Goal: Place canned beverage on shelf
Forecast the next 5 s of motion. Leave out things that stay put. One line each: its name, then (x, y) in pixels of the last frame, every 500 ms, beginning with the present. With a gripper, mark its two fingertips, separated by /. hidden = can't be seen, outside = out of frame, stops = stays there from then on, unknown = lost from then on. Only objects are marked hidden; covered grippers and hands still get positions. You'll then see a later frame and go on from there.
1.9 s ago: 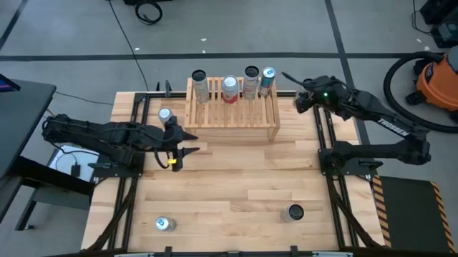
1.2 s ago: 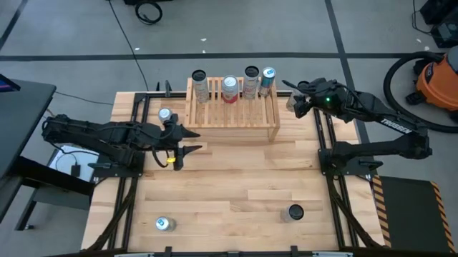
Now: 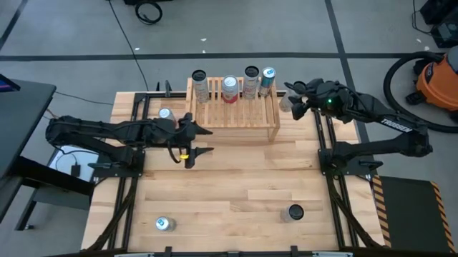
silver can with black lid: (293, 97) (283, 101) (276, 104) (268, 108) (259, 113) (252, 117) (246, 120) (239, 122) (235, 126) stops
robot's left gripper: (213, 133)/(214, 147) (211, 126)/(214, 139) (211, 123)/(215, 136) (212, 116)/(216, 129) (221, 113)/(224, 125) (229, 121)/(231, 134) (232, 121)/(235, 134) (232, 122)/(235, 134) (233, 126)/(235, 138) stops
robot's right gripper: (289, 97)/(299, 90) (280, 103)/(289, 95) (274, 106)/(283, 97) (269, 108)/(277, 99) (256, 115)/(263, 105) (248, 122)/(254, 112) (240, 126)/(246, 116) (234, 129)/(240, 118) (231, 130)/(236, 119) stops

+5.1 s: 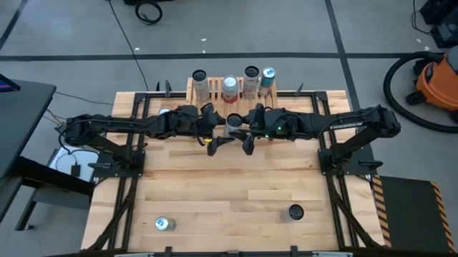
silver can with black lid: (233, 126) (231, 127) (230, 126) (230, 129) (219, 124) (203, 119) (193, 127) (191, 127) (195, 116) (197, 114) (198, 111)
robot's left gripper: (234, 126)/(235, 141) (234, 126)/(235, 140) (233, 124)/(235, 138) (233, 126)/(234, 137) (223, 121)/(224, 133) (206, 114)/(208, 127) (195, 121)/(197, 133) (201, 125)/(197, 137) (205, 113)/(202, 123) (208, 110)/(205, 120) (205, 106)/(202, 117)
robot's right gripper: (230, 131)/(234, 119) (228, 131)/(232, 120) (227, 132)/(231, 120) (225, 132)/(229, 118) (236, 131)/(237, 116) (258, 129)/(256, 113) (259, 130)/(259, 114) (256, 132)/(256, 116) stops

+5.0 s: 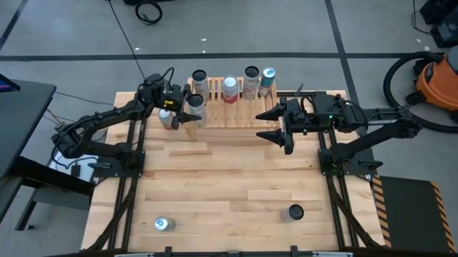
robot's left gripper: (205, 106)/(202, 117) (205, 106)/(202, 118) (206, 104)/(204, 116) (206, 104)/(204, 116) (206, 100)/(204, 113) (204, 98)/(202, 111) (204, 99)/(201, 112) (203, 94)/(200, 108) (201, 85)/(197, 100) (202, 93)/(195, 106) (204, 122)/(200, 137)

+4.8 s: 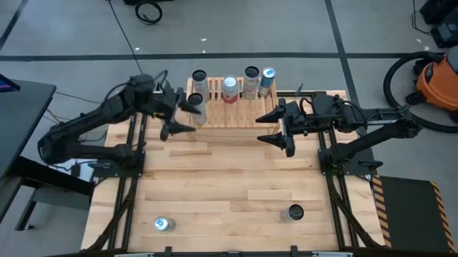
robot's left gripper: (201, 113)/(196, 128) (203, 124)/(201, 139) (199, 119)/(199, 132) (196, 114)/(198, 128) (200, 115)/(201, 128) (198, 111)/(200, 124) (196, 114)/(197, 127) (191, 129)/(189, 144) stops

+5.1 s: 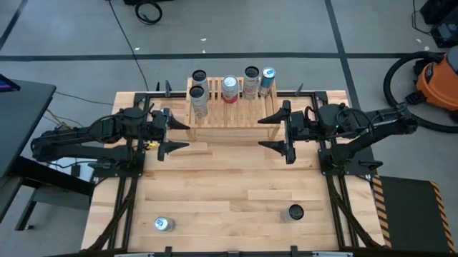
robot's left gripper: (190, 128)/(189, 143) (191, 129)/(189, 144) (191, 137)/(186, 152) (194, 141)/(188, 156) (197, 145)/(190, 159) (197, 145)/(191, 159) (198, 141)/(192, 156) (183, 122)/(183, 136) (171, 110)/(176, 123) (164, 100)/(172, 110) (161, 102)/(171, 109)

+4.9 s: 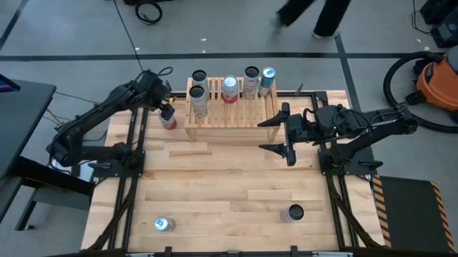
robot's left gripper: (161, 101)/(171, 109) (162, 106)/(171, 113) (160, 109)/(170, 116) (163, 110)/(172, 116) (162, 110)/(172, 117) (162, 111)/(171, 118) (163, 110)/(172, 117) (163, 108)/(173, 115) (162, 111)/(172, 117) (161, 113)/(171, 119) (160, 116)/(170, 122)

